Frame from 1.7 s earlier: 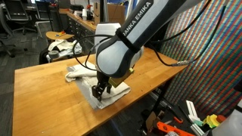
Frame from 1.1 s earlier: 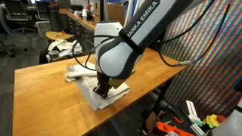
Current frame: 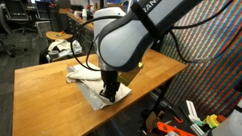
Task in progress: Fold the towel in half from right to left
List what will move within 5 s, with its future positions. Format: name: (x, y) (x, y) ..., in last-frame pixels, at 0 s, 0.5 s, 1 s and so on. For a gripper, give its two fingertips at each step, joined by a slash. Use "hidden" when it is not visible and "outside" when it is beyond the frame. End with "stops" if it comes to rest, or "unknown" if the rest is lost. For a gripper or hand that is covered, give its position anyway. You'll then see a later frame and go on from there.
gripper: (113, 101)/(112, 101) (110, 105)/(109, 107) (97, 82)/(85, 88) (85, 62)/(67, 70) (78, 66)/(59, 75) (95, 66)/(80, 78) (81, 64)/(65, 77) (71, 69)/(53, 78) (71, 74)/(54, 82) (69, 78)/(51, 85) (71, 79)/(54, 86)

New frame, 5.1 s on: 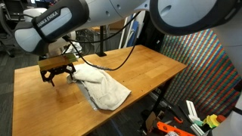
gripper: (72, 79)/(55, 85) (75, 75)/(59, 80) (76, 76)/(64, 80) (74, 77)/(71, 77) (75, 72)/(72, 72) (73, 62)/(71, 62) (74, 66)/(71, 65) (79, 65)/(69, 65) (84, 66)/(71, 67) (82, 60)/(69, 61) (88, 64)/(75, 67)

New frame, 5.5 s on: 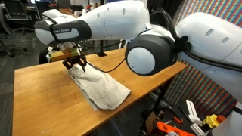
gripper: (85, 71)/(77, 73) (84, 70)/(83, 70) (87, 67)/(86, 67) (87, 67)/(86, 67) (86, 67)/(85, 67) (86, 68)/(85, 68) (86, 68)/(85, 68) (86, 66)/(86, 66) (85, 63)/(84, 63) (84, 64)/(82, 63) (89, 63)/(84, 60)

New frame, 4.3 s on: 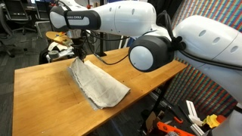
gripper: (83, 63)/(83, 63) (86, 64)/(83, 62) (94, 62)/(87, 59) (94, 65)/(87, 63) (97, 68)/(90, 66) (100, 68)/(94, 65) (100, 67)/(94, 64) (95, 64)/(89, 61) (90, 66)/(85, 62) (88, 65)/(86, 64) (88, 64)/(88, 64)

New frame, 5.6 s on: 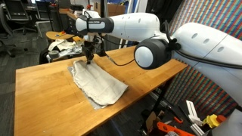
gripper: (89, 64)/(89, 64) (90, 64)/(89, 64) (93, 63)/(92, 62) (103, 62)/(101, 58) (102, 62)/(98, 57) (96, 62)/(91, 58) (92, 61)/(84, 57) (91, 65)/(82, 62) (92, 68)/(82, 66) (92, 62)/(83, 59) (88, 62)/(78, 59)

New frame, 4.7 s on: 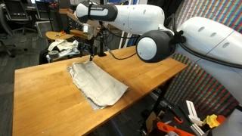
gripper: (91, 61)/(82, 57) (86, 65)/(76, 61) (89, 69)/(80, 67) (94, 70)/(85, 70) (96, 69)/(87, 68) (97, 68)/(89, 66) (97, 68)/(90, 66) (97, 67)/(91, 65) (95, 67)/(90, 64) (95, 66)/(91, 63) (97, 65)/(93, 62)

